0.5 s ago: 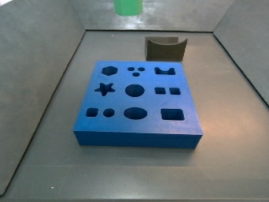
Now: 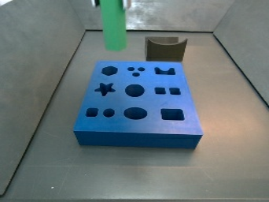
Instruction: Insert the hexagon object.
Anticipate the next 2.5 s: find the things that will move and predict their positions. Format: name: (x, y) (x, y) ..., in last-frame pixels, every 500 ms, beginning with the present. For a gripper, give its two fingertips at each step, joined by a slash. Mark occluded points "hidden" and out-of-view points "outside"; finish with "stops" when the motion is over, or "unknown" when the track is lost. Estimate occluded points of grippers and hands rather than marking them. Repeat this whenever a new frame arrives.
green hexagonal peg: (114, 21) (110, 37) (108, 47) (107, 52) (106, 57) (101, 67)
gripper: (123, 6)/(101, 5) (117, 32)/(101, 30) (114, 44)/(101, 40) (113, 49)/(101, 45) (113, 55)/(100, 51) (105, 67)/(92, 64)

